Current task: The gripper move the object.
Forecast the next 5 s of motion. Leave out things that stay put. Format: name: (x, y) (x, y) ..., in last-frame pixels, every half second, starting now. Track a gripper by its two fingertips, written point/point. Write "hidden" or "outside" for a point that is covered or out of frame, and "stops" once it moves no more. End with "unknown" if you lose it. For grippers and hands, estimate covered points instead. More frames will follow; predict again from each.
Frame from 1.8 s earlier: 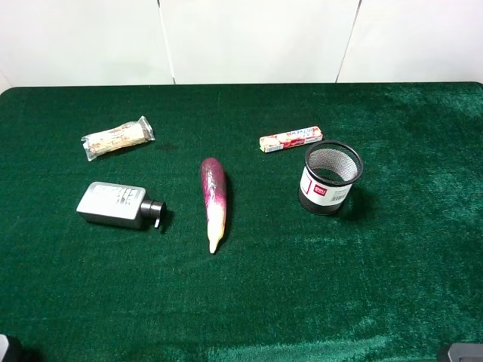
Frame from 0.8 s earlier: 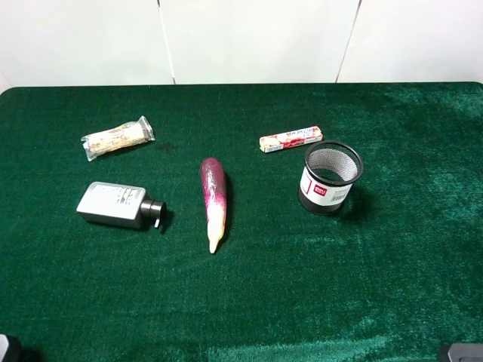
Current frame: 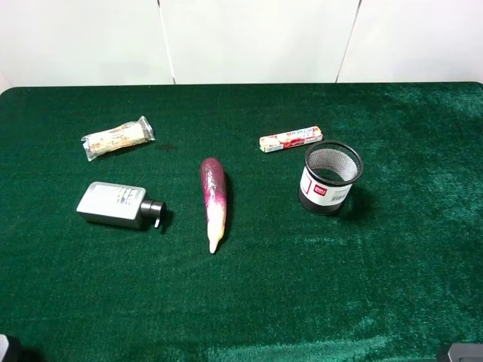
black robot gripper: outside outside outside (451, 48)/(476, 42) (391, 75)/(414, 65) (331, 102)/(352, 89) (295, 124)/(314, 109) (288, 142)/(302, 127) (285, 154)/(296, 138) (288, 151)/(295, 137) (290, 146)/(295, 135)

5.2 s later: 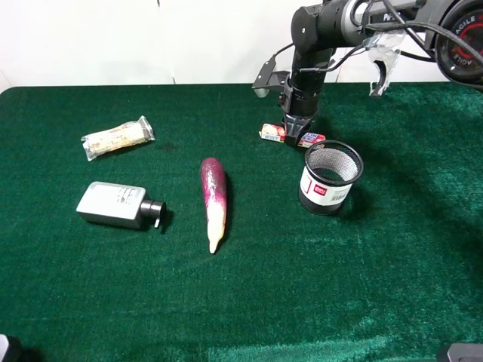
red and white Hi-Chew candy pack: (292, 137) (295, 118) (288, 97) (249, 86) (173, 124) (106, 199) (102, 227) (112, 239) (119, 249) (121, 251) (122, 253)
black robot gripper: (291, 144)/(294, 134) (294, 126)/(297, 116) (288, 106)/(290, 96) (248, 97)/(251, 85) (169, 144)/(176, 126) (95, 237)/(109, 207) (90, 266)/(104, 234) (102, 275)/(113, 246) (111, 283)/(119, 255) (112, 282)/(121, 255) (101, 264)/(114, 245)

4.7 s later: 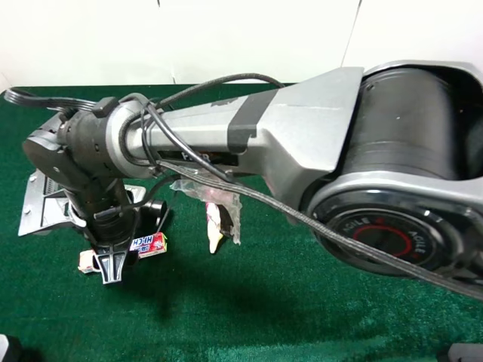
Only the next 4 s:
black robot gripper: (112, 281)/(122, 255) (99, 253)/(115, 238) (207, 203)/(229, 194) (315, 153)/(344, 150) (428, 149)/(462, 154) outside outside outside outside

